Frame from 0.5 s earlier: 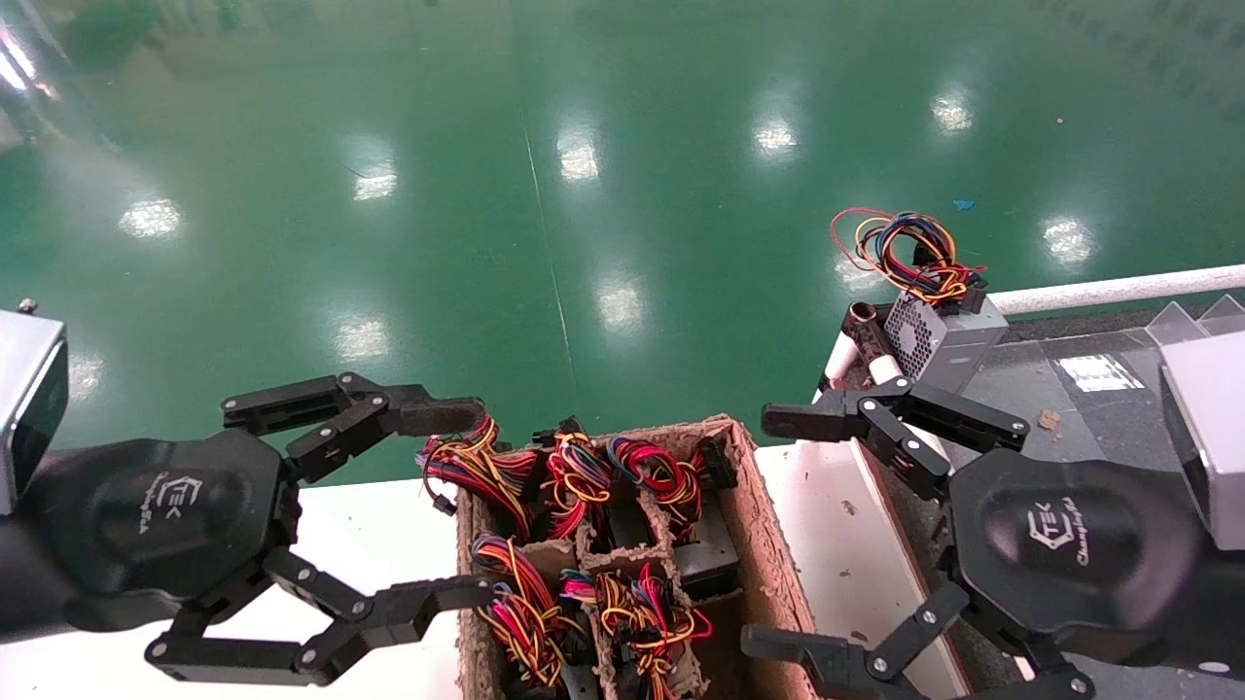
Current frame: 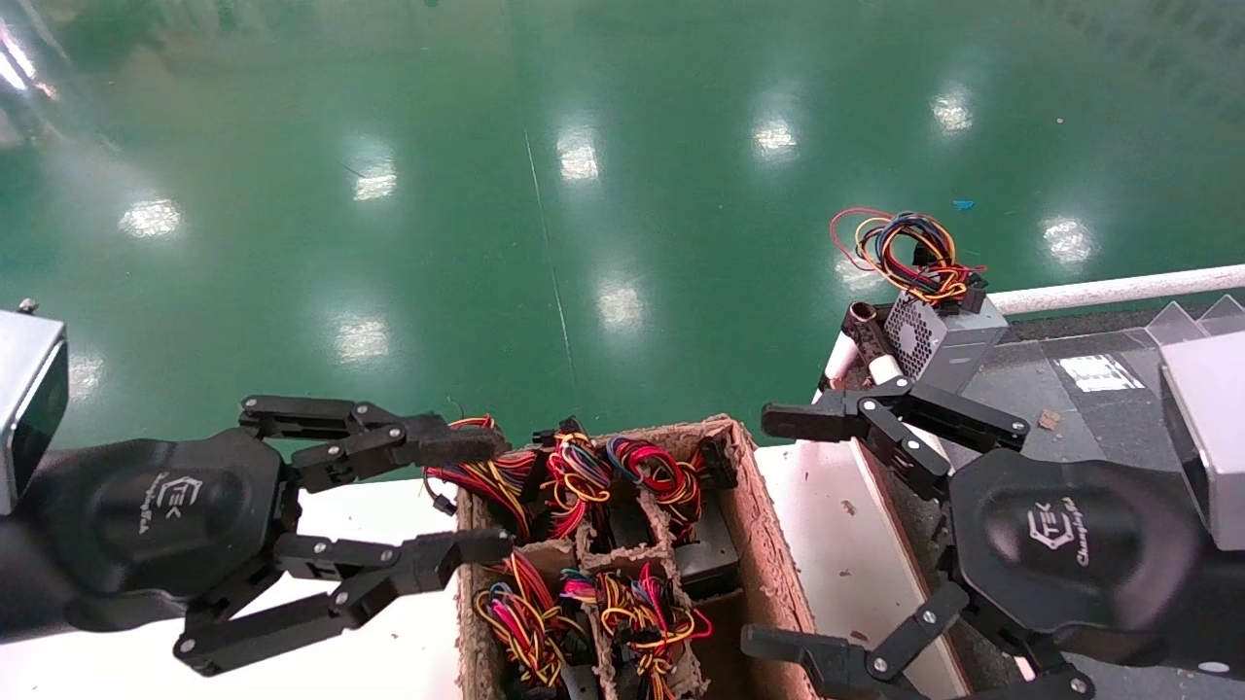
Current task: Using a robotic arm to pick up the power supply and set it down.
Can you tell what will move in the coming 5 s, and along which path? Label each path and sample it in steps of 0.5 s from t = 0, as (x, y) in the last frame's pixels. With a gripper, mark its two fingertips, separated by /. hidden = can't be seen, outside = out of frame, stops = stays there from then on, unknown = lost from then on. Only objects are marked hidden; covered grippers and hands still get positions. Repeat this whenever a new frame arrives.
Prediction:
gray power supply with colored cables: (696, 539) (696, 539) (696, 539) (696, 539) (696, 539) (696, 539) (697, 535) (700, 517) (786, 331) (1027, 93) (1173, 229)
robot's left gripper: (499, 559)/(499, 437) (511, 512)/(510, 474) (512, 498)/(512, 487) (511, 513)/(510, 474) (501, 553)/(501, 441) (478, 598)/(481, 411) (468, 613)/(473, 403) stops
robot's right gripper: (750, 637)/(761, 461) (750, 637)/(761, 461) (746, 614)/(762, 462) (704, 546)/(733, 448) (666, 495)/(697, 418) (647, 470)/(672, 418) (637, 456)/(647, 435) (676, 383)/(679, 377) (837, 82)/(842, 76) outside outside

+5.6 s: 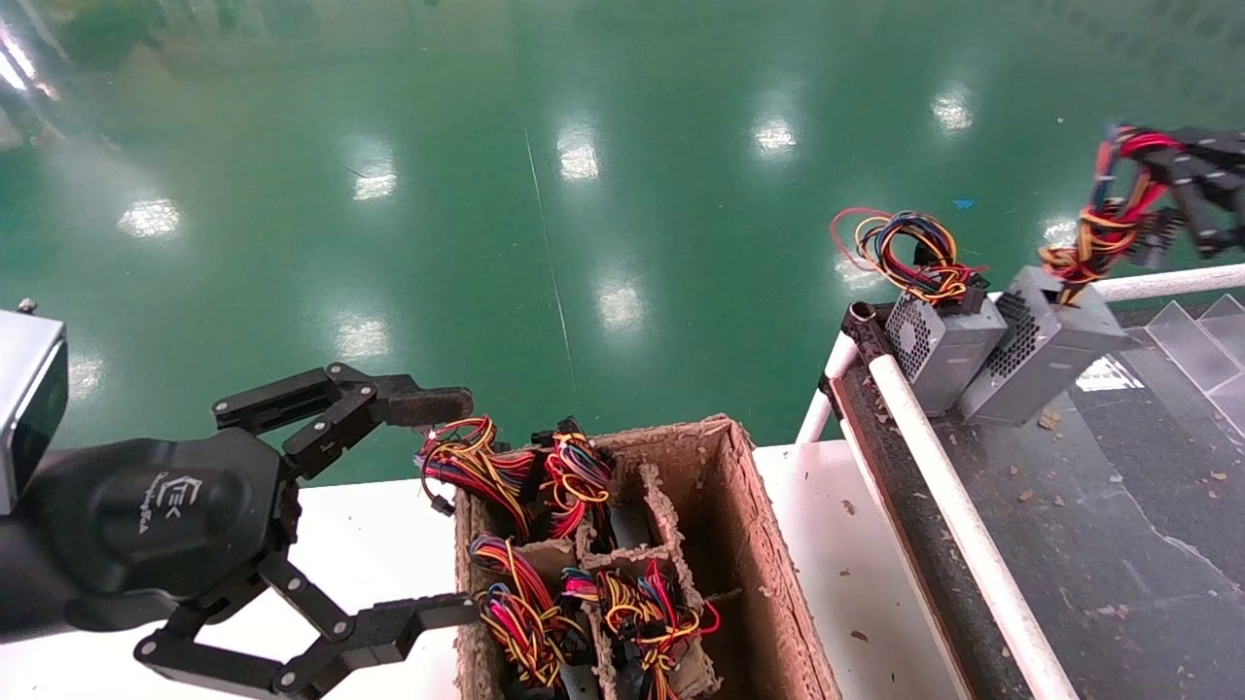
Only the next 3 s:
gray power supply with colored cables: (1049, 331) (1010, 318) (1000, 329) stops
robot's right gripper: (1128, 139)/(1134, 135) (1043, 153)/(1048, 148) (1026, 198)/(1037, 187) (1021, 177)/(1064, 143) (928, 246)/(984, 186) (847, 340)/(896, 257) (784, 463)/(816, 348)

